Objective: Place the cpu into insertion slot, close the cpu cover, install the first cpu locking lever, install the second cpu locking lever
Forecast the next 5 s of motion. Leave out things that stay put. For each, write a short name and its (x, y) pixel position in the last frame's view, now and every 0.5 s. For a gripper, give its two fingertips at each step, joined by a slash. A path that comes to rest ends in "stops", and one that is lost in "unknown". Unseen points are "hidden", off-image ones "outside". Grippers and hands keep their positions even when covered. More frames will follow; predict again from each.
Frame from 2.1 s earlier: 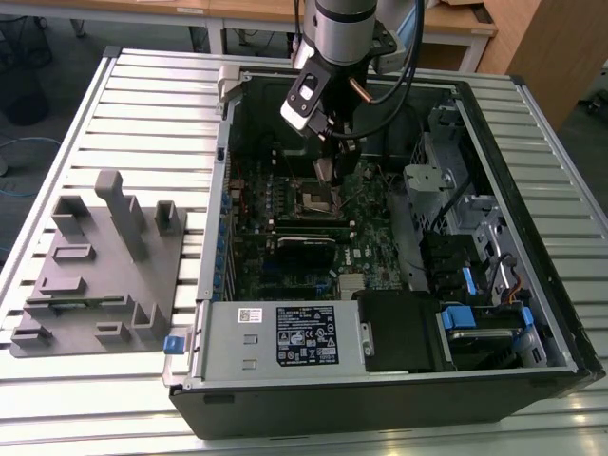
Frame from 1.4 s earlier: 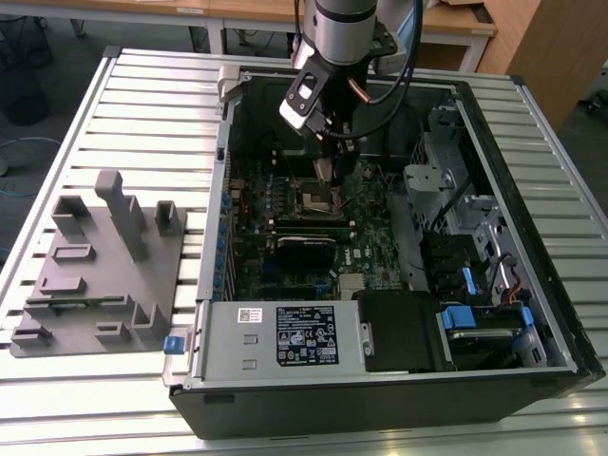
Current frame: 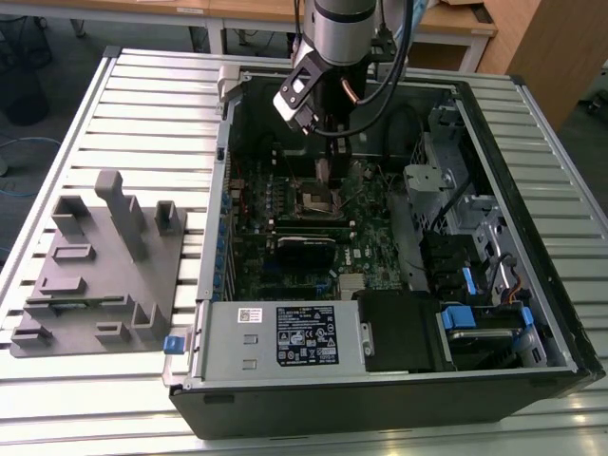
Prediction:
square CPU chip: (328, 180) (324, 184) (322, 187) (321, 190) stops
black robot gripper: (323, 175)/(333, 186) (320, 178)/(330, 190) (318, 181)/(328, 193) (317, 184)/(327, 196) stops

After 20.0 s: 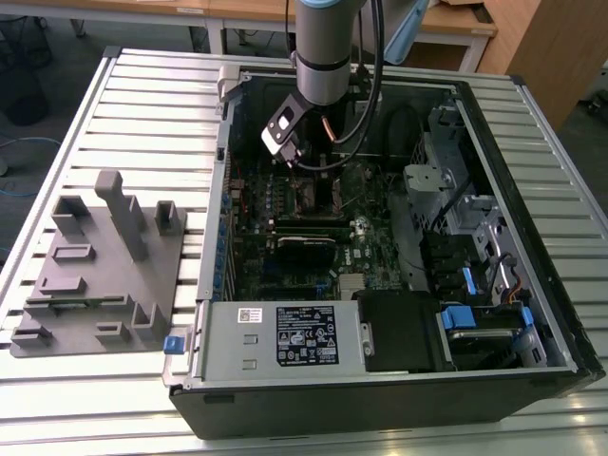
black robot gripper: (315, 188)/(323, 207) (315, 187)/(323, 206) (315, 186)/(323, 205) (315, 186)/(323, 205) (316, 187)/(322, 204) (317, 188)/(321, 201) (318, 191)/(320, 197) stops

